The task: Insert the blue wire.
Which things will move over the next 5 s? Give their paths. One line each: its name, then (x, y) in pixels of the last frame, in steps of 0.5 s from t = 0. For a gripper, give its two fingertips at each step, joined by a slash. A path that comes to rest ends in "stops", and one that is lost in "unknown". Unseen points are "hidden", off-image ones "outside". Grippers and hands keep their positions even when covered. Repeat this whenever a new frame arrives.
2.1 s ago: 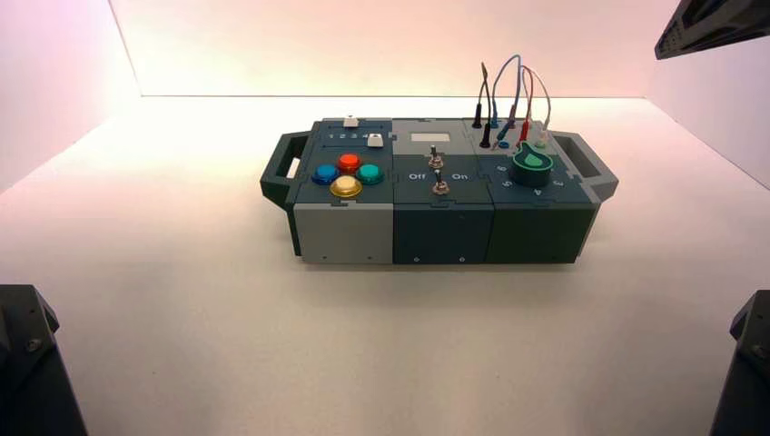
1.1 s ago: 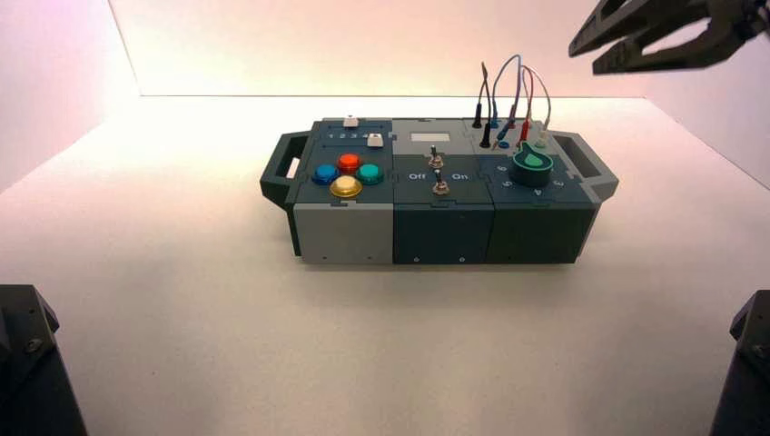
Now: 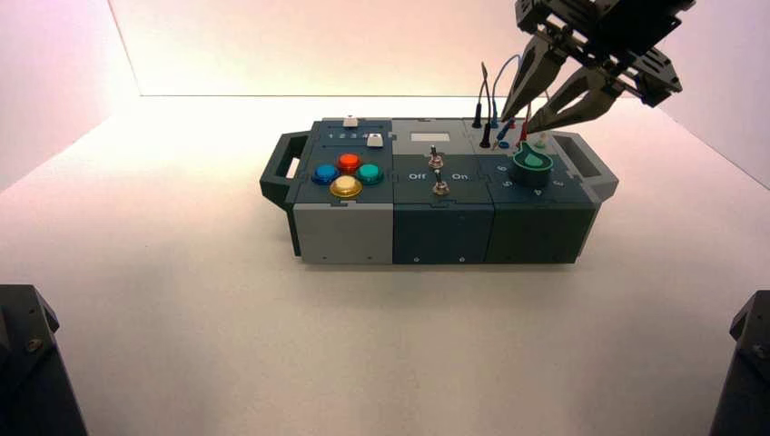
robot's right gripper: (490, 98)/(554, 132) (487, 113)/(551, 143) (486, 111)/(548, 139) (482, 110)/(542, 136) (480, 119)/(540, 143) (475, 114)/(531, 137) (495, 123)/(511, 130) (500, 124)/(509, 127) (499, 104)/(508, 106) (500, 101)/(509, 103) (500, 117)/(510, 118)

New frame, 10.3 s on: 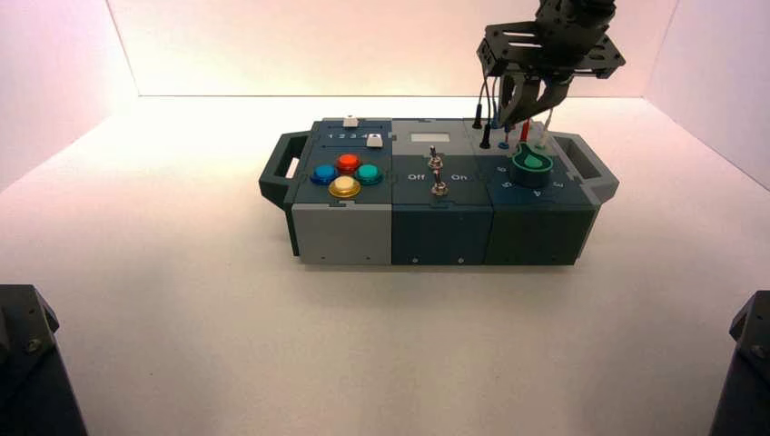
blue wire: (502, 100) (503, 99) (502, 101) (501, 101) (501, 102) (501, 103) (501, 106) (495, 111) (494, 112) (489, 115) (486, 122)
control box with buttons and switches: (438, 191) (438, 191) (438, 191) (438, 191) (438, 191) (438, 191) (436, 195) (426, 201) (423, 202) (418, 205) (408, 214)
robot's right gripper: (501, 117)/(510, 117) (503, 114)/(512, 114) (503, 120)/(512, 120) (500, 120)/(509, 120) (500, 121)/(509, 121) (500, 126)/(509, 126) (499, 132)/(508, 132) (490, 138)/(499, 137) (488, 146)/(497, 145) (481, 149)/(490, 149) (478, 150)/(487, 149)

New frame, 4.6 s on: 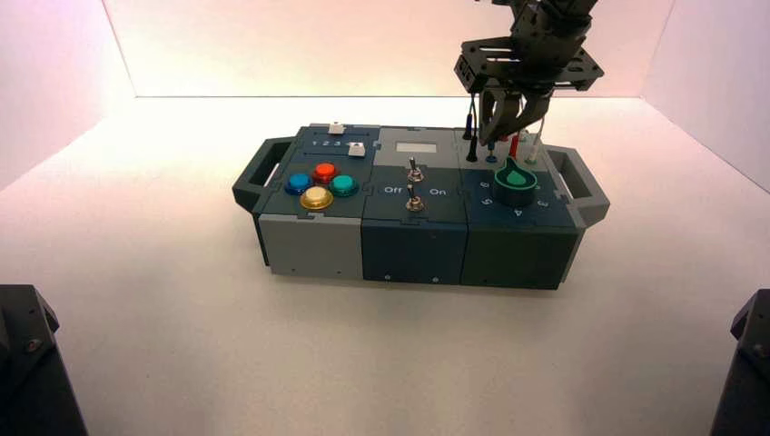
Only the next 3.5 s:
blue wire: (488, 116) (487, 123) (492, 128) (497, 134) (494, 140) stops
control box with buttons and switches: (417, 206) (408, 215) (408, 220) stops
robot's right gripper: (480, 150)/(489, 149) (479, 154)/(488, 153) (489, 161)/(498, 159) (491, 163)/(500, 161) (483, 181)/(492, 179) (478, 179)/(487, 176) (463, 163)/(512, 150) (494, 158)/(545, 143)

